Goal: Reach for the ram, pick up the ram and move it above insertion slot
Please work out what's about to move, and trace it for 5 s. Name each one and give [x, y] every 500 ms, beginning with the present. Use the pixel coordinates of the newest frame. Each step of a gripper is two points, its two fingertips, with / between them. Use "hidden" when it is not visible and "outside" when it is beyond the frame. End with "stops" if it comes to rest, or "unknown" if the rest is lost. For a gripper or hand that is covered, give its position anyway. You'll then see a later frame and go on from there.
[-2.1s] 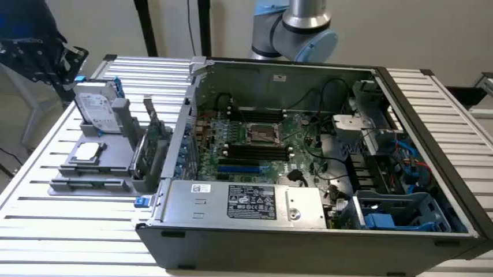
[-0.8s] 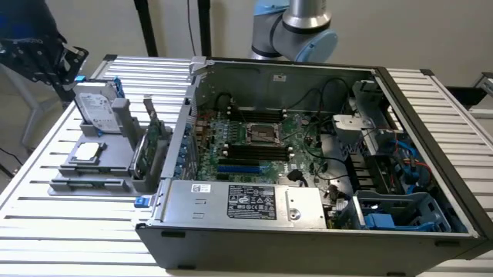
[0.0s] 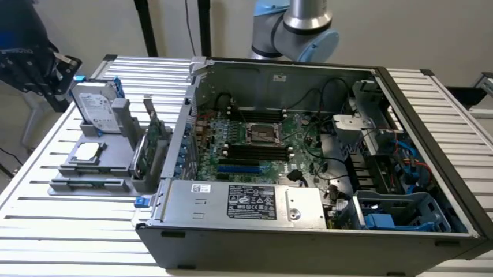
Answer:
gripper: [64, 108]/[64, 108] [61, 115]/[60, 115] [59, 121]/[59, 121] stops

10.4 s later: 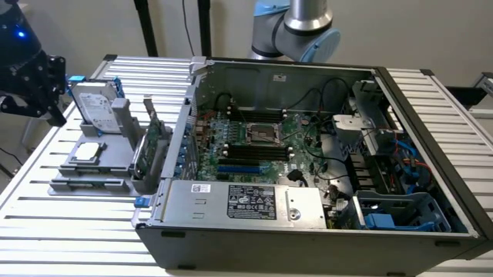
gripper: [60, 124]/[59, 125] [60, 125]/[60, 125] [61, 126]/[60, 126] [61, 126]/[60, 126] [62, 126]/[59, 131] [66, 125]/[58, 139] [68, 130]/[59, 144] [69, 135]/[61, 150] [70, 141]/[62, 155] [72, 145]/[64, 160] [73, 149]/[66, 164]

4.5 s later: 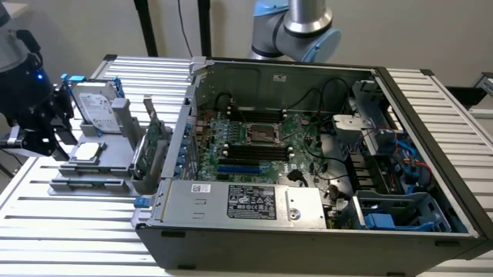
gripper: [72, 145]/[64, 160] [73, 149]/[66, 164] [75, 153]/[68, 168] [77, 157]/[70, 172] [79, 160]/[72, 175] [82, 163]/[75, 178] [86, 166]/[79, 180] [89, 168]/[82, 183] [91, 171]/[85, 186] [93, 174]/[88, 188] [95, 177]/[90, 191]

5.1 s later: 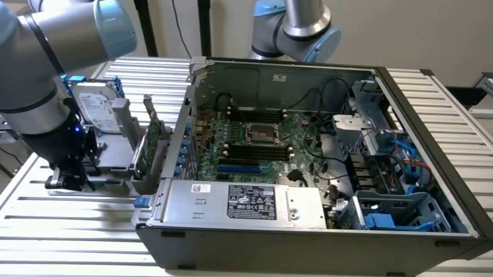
green RAM stick: [89, 184] [89, 184] [88, 184] [88, 183] [88, 182] [87, 182] [84, 175] [81, 167] [79, 161] [82, 152] [85, 144]
gripper: [96, 177]/[90, 191] [97, 179]/[91, 193] [97, 179]/[91, 193] [95, 184]/[93, 189] [95, 186]/[94, 187] [92, 182]/[92, 184] [88, 175]/[88, 177] [86, 169]/[85, 170] [86, 161]/[86, 163] [89, 153]/[88, 155] [94, 144]/[93, 146]

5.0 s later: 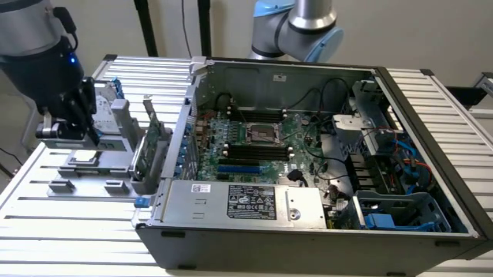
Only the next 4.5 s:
green RAM stick: [85, 144] [88, 134] [92, 125] [98, 115] [106, 106] [116, 104] [128, 103] [141, 101] [153, 100] [165, 98]
gripper: [94, 144]/[93, 146] [99, 135]/[98, 137] [105, 125]/[104, 127] [110, 113]/[110, 115] [117, 105]/[117, 107] [129, 103]/[128, 105] [141, 102]/[141, 103] [153, 100]/[153, 102] [166, 99]/[166, 100] [179, 98]/[178, 99]

